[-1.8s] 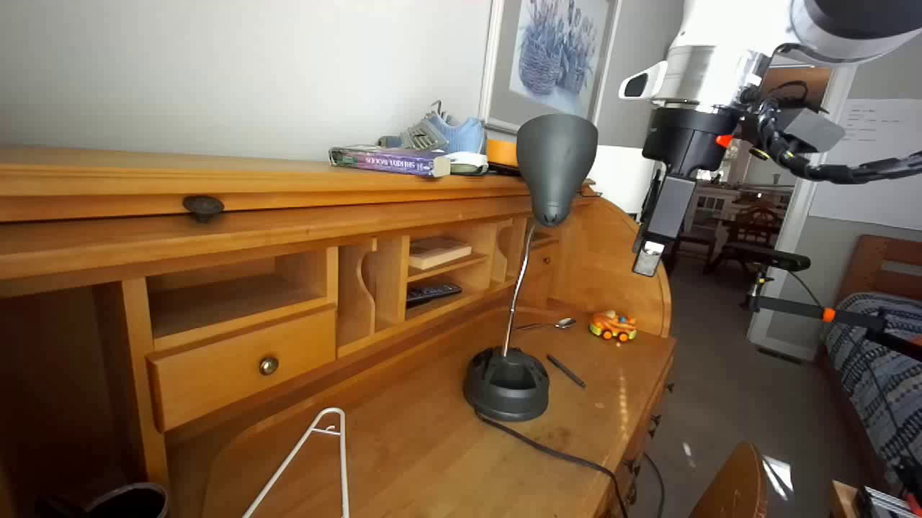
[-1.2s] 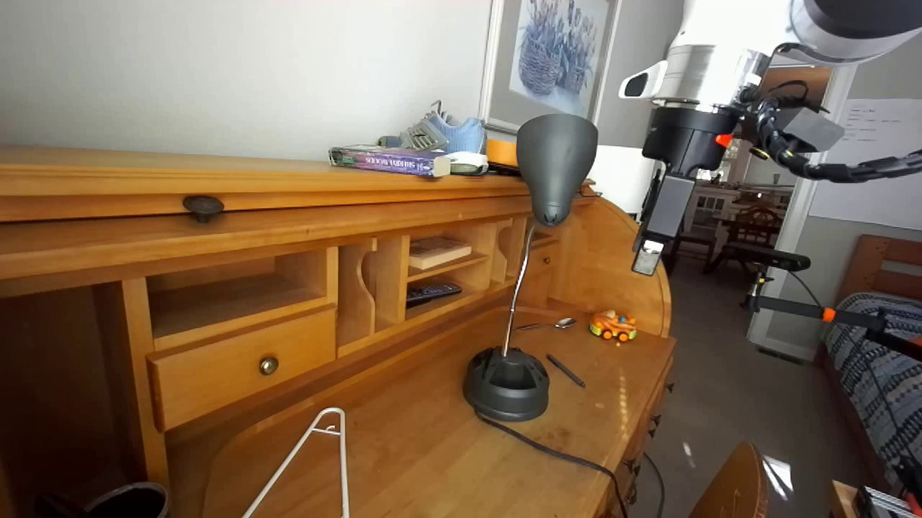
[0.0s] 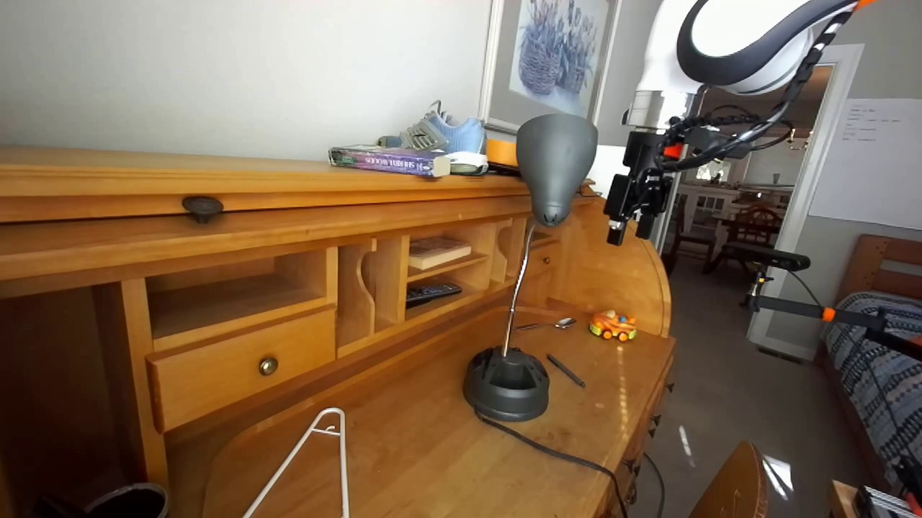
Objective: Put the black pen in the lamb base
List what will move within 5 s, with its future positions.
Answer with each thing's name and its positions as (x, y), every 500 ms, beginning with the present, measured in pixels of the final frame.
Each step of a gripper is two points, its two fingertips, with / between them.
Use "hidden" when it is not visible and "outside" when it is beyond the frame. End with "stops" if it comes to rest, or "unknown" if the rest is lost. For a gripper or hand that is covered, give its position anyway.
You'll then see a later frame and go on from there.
gripper: (642, 237)/(617, 244) (642, 244)/(614, 250) (639, 256)/(614, 265) (635, 264)/(611, 275) (633, 266)/(608, 276) (613, 289)/(589, 300) (592, 306)/(569, 316) (580, 319)/(557, 328) (577, 331)/(554, 340) (575, 344)/(551, 351) (572, 353)/(549, 358)

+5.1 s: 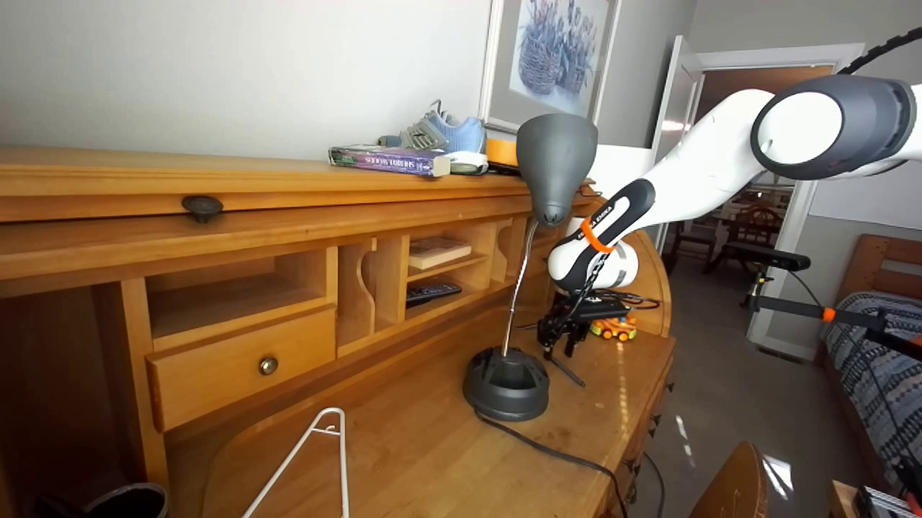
black pen: (566, 370) (569, 369) (565, 360) (564, 351) (562, 343) (558, 337) (553, 332) stops
gripper: (569, 354)/(549, 358) (563, 356)/(558, 357) (563, 350)/(557, 350) (553, 332)/(548, 333) (555, 327)/(549, 328) (554, 317)/(548, 317) (547, 309)/(541, 309) (541, 306)/(535, 305) (540, 299)/(534, 299) (546, 297)/(540, 296) (552, 301)/(546, 300)

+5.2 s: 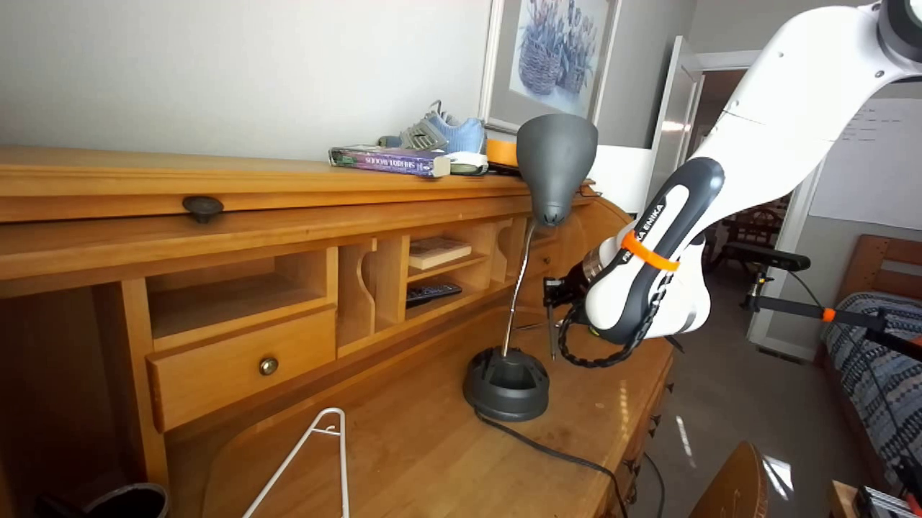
black pen: (550, 329) (543, 330) (541, 333) (540, 334) (540, 335) (539, 336) stops

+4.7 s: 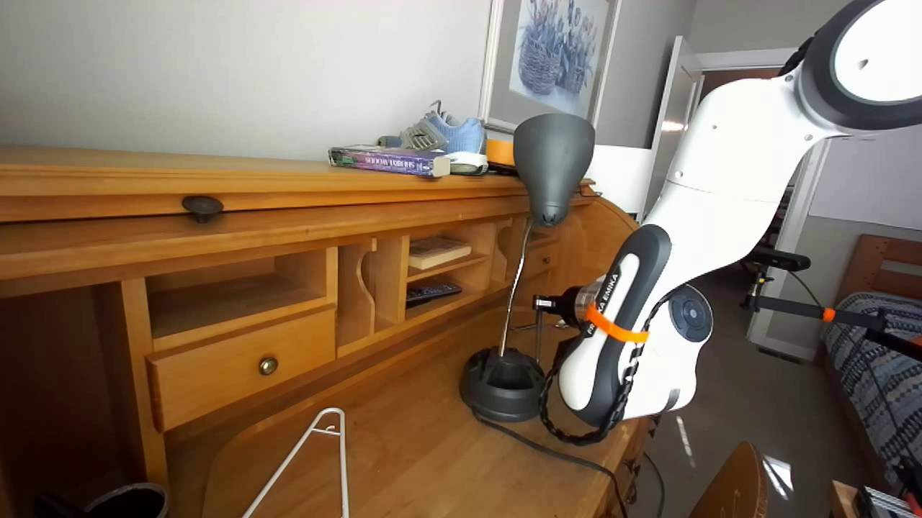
black pen: (539, 342) (534, 343) (530, 344) (527, 344) (526, 345) (525, 344) (523, 345) (519, 347) (512, 347) (505, 344) (502, 343)
dark gray gooseneck desk lamp: (524, 269) (520, 269) (517, 269) (514, 269) (513, 270) stops
gripper: (541, 306)/(535, 305) (534, 306)/(527, 306) (534, 306)/(527, 306) (529, 306)/(522, 305) (532, 307)/(526, 306) (534, 307)/(528, 306) (531, 306)/(525, 305) (527, 307)/(520, 306) (518, 306)/(511, 305) stops

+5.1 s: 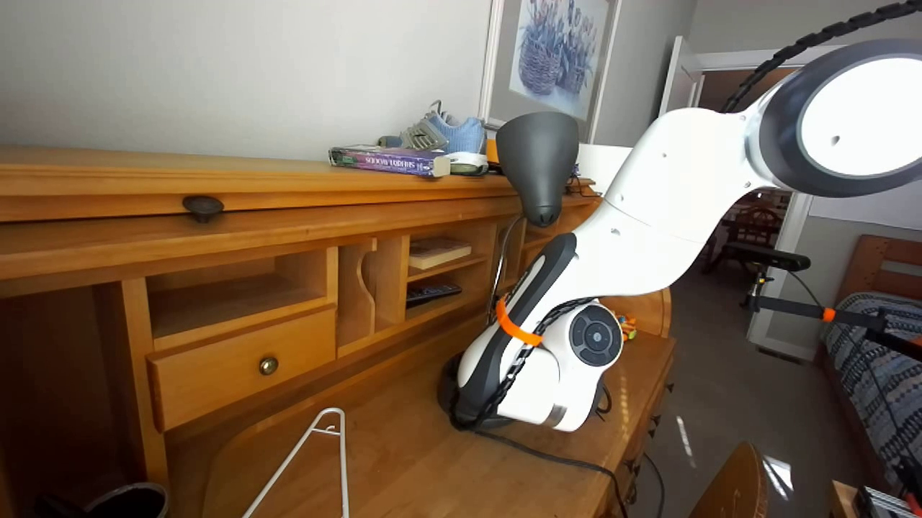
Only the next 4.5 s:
gripper: (516, 306)/(509, 304) (516, 324)/(491, 319) (521, 321)/(483, 309) (522, 305)/(485, 290) (536, 295)/(499, 280) (551, 301)/(512, 292) (582, 304)/(544, 302) (612, 337)/(581, 344) (617, 330)/(598, 344) (621, 292)/(610, 303)

